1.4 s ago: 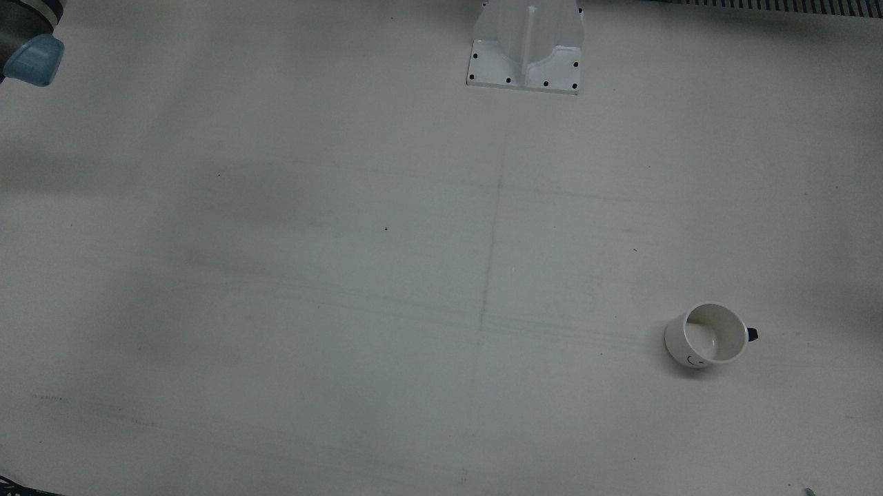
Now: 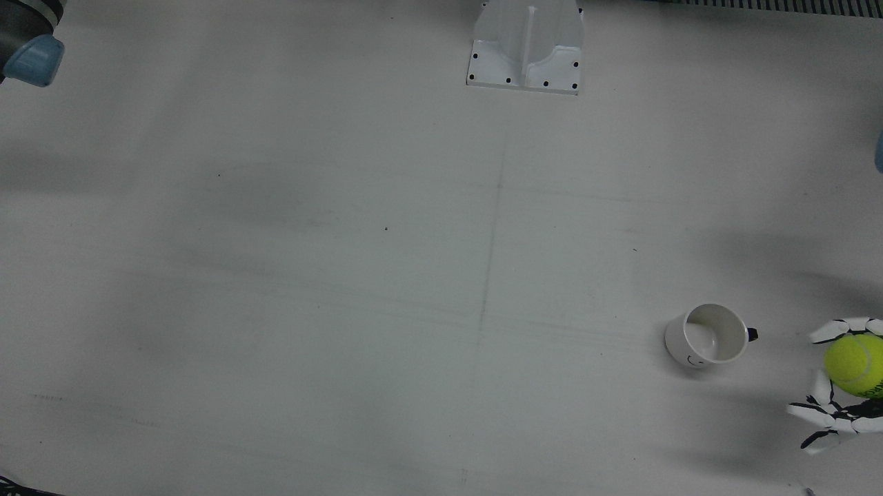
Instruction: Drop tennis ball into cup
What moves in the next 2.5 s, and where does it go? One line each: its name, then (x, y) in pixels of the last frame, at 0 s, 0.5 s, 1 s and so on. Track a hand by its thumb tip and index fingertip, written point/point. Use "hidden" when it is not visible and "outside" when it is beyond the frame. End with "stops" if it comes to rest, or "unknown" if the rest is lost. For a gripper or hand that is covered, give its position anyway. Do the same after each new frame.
yellow tennis ball: (857, 365) (800, 341) (747, 319) (731, 327) (715, 335) (706, 339)
five-fingered robot hand: (811, 338)/(789, 408) (761, 312)/(732, 381) (715, 288)/(679, 357) outside outside outside

